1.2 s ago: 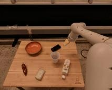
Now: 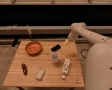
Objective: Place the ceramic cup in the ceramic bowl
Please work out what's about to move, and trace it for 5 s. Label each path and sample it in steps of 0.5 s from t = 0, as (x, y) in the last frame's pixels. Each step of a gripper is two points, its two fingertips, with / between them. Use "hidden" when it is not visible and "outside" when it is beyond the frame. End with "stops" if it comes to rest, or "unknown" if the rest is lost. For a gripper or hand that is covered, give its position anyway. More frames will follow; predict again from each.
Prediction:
small white cup: (55, 57) (55, 57) (55, 57) (55, 57) (55, 57) (56, 57) (56, 57) (56, 56) (48, 52) (39, 50) (34, 48)
robot's right gripper: (64, 45)/(72, 42) (64, 45)/(72, 42) (64, 46)/(72, 42) (62, 49)/(70, 44) (57, 57)/(65, 50) (54, 58)/(62, 51) (55, 57)/(60, 52) (57, 54)/(58, 53) (49, 50)/(50, 49) (40, 47)/(41, 47) (31, 46)/(33, 44)

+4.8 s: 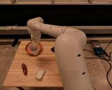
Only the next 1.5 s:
robot's right gripper: (35, 47)/(35, 46) (29, 46)/(32, 41) (30, 47)/(35, 39) (29, 46)/(35, 38)

